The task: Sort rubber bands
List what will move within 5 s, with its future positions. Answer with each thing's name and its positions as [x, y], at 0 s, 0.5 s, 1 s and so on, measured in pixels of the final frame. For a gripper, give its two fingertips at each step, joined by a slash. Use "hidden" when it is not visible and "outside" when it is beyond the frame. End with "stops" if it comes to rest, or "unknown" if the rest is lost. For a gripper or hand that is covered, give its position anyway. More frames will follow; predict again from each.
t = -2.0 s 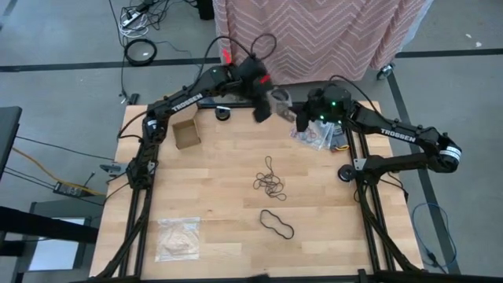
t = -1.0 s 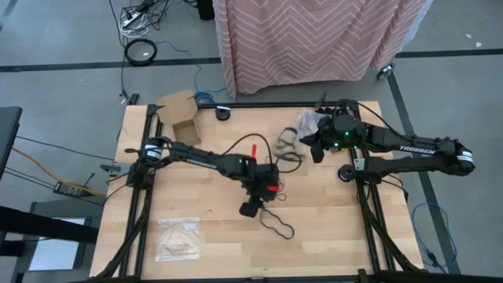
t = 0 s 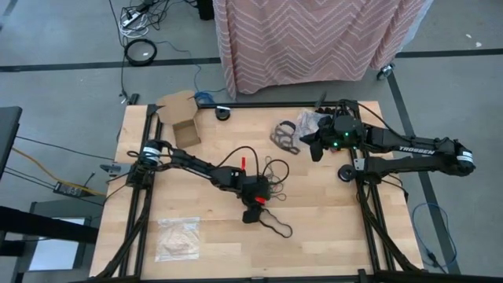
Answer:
thick black rubber band: [275, 222] [271, 214] [269, 158] [269, 129] [271, 124] [274, 127] [273, 127] [275, 130] [277, 133] [276, 139] [273, 146]
clear zip bag of black bands: [285, 137] [292, 139] [289, 136] [290, 137] [282, 142] [270, 152] [273, 150] [274, 150] [275, 149] [277, 152] [280, 157]
robot's left gripper: [263, 205]/[262, 211] [264, 195]/[264, 195] [269, 142]/[269, 142] [271, 107]/[271, 107] [273, 102]/[273, 102] [274, 109]/[274, 109] [273, 106]/[273, 106] [270, 104]/[270, 104] [273, 127]/[273, 127] [271, 138]/[271, 138] [271, 154]/[271, 154]
robot's right gripper: [301, 138]/[301, 138] [300, 139]/[300, 139] [300, 143]/[300, 143] [293, 145]/[293, 145] [286, 149]/[286, 149] [284, 148]/[284, 148] [283, 147]/[283, 147] [283, 146]/[283, 146] [282, 144]/[282, 144] [282, 148]/[282, 148] [277, 150]/[277, 150]

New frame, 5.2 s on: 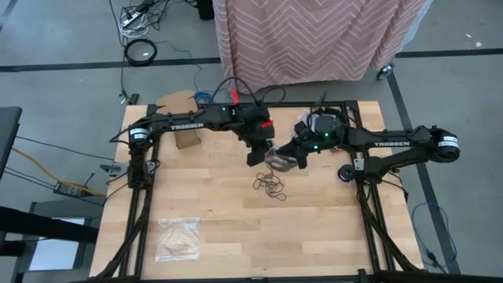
thick black rubber band: [272, 149] [269, 144] [267, 138] [264, 134] [260, 131] [256, 128] [255, 126] [255, 123] [255, 121] [261, 124] [266, 128]
clear zip bag of black bands: [281, 160] [277, 154] [273, 147] [273, 144] [272, 141] [272, 138] [272, 137] [272, 136] [272, 134] [274, 137] [277, 139]
robot's left gripper: [270, 154]/[270, 154] [259, 155]/[259, 156] [266, 136]/[266, 137] [259, 118]/[259, 119] [238, 122]/[238, 123] [234, 120]/[237, 128] [235, 123]/[238, 131] [235, 116]/[240, 124] [239, 115]/[239, 116] [252, 108]/[252, 109] [267, 123]/[267, 123]
robot's right gripper: [276, 152]/[276, 152] [277, 147]/[277, 147] [279, 144]/[279, 144] [276, 133]/[276, 133] stops

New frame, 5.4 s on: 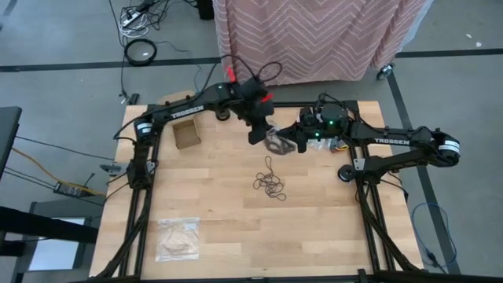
thick black rubber band: [271, 130] [268, 122] [265, 113] [263, 109] [262, 111] [263, 113] [263, 112] [264, 113] [264, 116] stops
clear zip bag of black bands: [279, 141] [276, 132] [274, 123] [272, 119] [272, 123] [273, 124] [274, 124] [274, 125] [274, 127] [272, 130] [276, 126]
robot's left gripper: [270, 131]/[270, 131] [268, 131]/[269, 132] [271, 111]/[271, 113] [251, 98]/[251, 100] [251, 99]/[252, 101] [258, 104]/[259, 106] [254, 101]/[254, 103] [258, 108]/[258, 110] [268, 116]/[268, 118] [268, 118]/[268, 119] [265, 102]/[265, 103]
robot's right gripper: [277, 133]/[277, 133] [278, 133]/[278, 133] [277, 127]/[277, 127] [280, 116]/[280, 116] [279, 119]/[279, 119] [279, 120]/[279, 120] [279, 120]/[279, 120] [279, 120]/[279, 120] [279, 120]/[279, 120] [279, 127]/[279, 127] [280, 121]/[280, 121]

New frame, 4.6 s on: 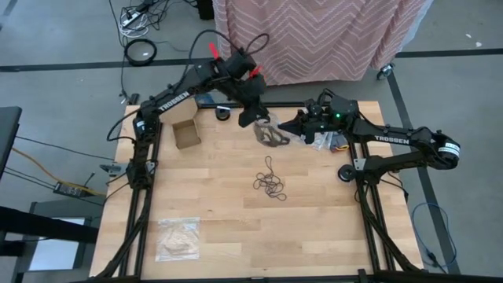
thick black rubber band: [263, 121] [266, 117] [280, 94] [280, 90] [280, 86] [274, 93] [270, 103] [266, 113] [261, 118] stops
clear zip bag of black bands: [271, 131] [277, 123] [286, 103] [284, 100] [281, 97] [277, 103] [276, 114] [274, 124] [267, 127] [270, 131] [267, 124]
robot's left gripper: [268, 114]/[268, 115] [262, 104]/[262, 105] [235, 72]/[235, 72] [243, 90]/[243, 91] [251, 85]/[251, 86] [256, 78]/[256, 78] [265, 97]/[265, 97] [267, 119]/[267, 119] [261, 130]/[261, 131] [257, 111]/[257, 111] [260, 116]/[260, 116]
robot's right gripper: [279, 126]/[279, 126] [281, 121]/[281, 121] [297, 102]/[297, 102] [296, 95]/[296, 95] [291, 95]/[291, 95] [286, 100]/[286, 100] [279, 111]/[279, 111] [273, 122]/[273, 122] stops

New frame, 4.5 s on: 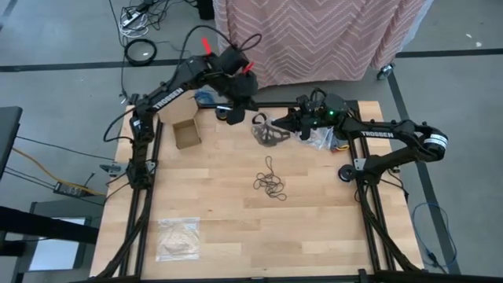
thick black rubber band: [259, 122] [260, 120] [261, 118] [259, 109] [258, 86] [273, 97] [268, 123] [261, 111] [250, 87] [244, 84] [244, 86]
clear zip bag of black bands: [270, 131] [267, 124] [265, 116] [261, 104] [260, 87] [279, 98] [280, 121] [265, 108] [251, 82] [245, 80] [246, 83]
robot's left gripper: [257, 111]/[257, 111] [260, 116]/[260, 116] [260, 107]/[260, 107] [256, 78]/[256, 78] [252, 72]/[252, 72] [258, 78]/[258, 79] [268, 96]/[268, 97] [252, 91]/[252, 92] [251, 81]/[251, 81] [246, 83]/[246, 83] [253, 81]/[254, 81]
robot's right gripper: [272, 123]/[272, 123] [272, 121]/[272, 121] [272, 119]/[272, 119] [265, 91]/[265, 91] [271, 77]/[271, 77] [296, 91]/[296, 91] [288, 107]/[288, 107] [276, 94]/[276, 94] [255, 67]/[255, 67] [254, 62]/[254, 62] [253, 70]/[253, 70]

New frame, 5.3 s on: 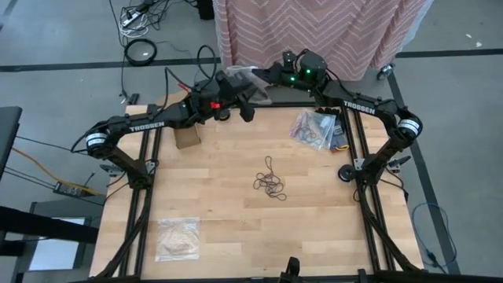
thick black rubber band: [246, 88] [250, 88] [252, 89] [254, 102] [251, 131] [245, 154] [243, 151] [242, 151] [241, 152] [245, 147] [244, 147]
clear zip bag of black bands: [248, 85] [251, 85] [254, 86] [254, 98] [252, 127] [250, 150] stops
robot's left gripper: [254, 84]/[258, 88] [255, 80]/[266, 89] [250, 78]/[262, 86] [239, 86]/[251, 95] [235, 103]/[240, 114] [250, 128]/[249, 138] [243, 126]/[242, 135] [243, 129]/[242, 137] [241, 129]/[242, 138] [242, 134]/[242, 135] [239, 136]/[239, 136]
robot's right gripper: [253, 71]/[253, 71] [253, 72]/[253, 72] [255, 69]/[255, 69] [256, 82]/[256, 82] [260, 118]/[260, 118] [249, 138]/[249, 138] [246, 135]/[246, 135] [245, 133]/[245, 133] [245, 134]/[245, 134] [246, 135]/[246, 135] [246, 131]/[246, 131]

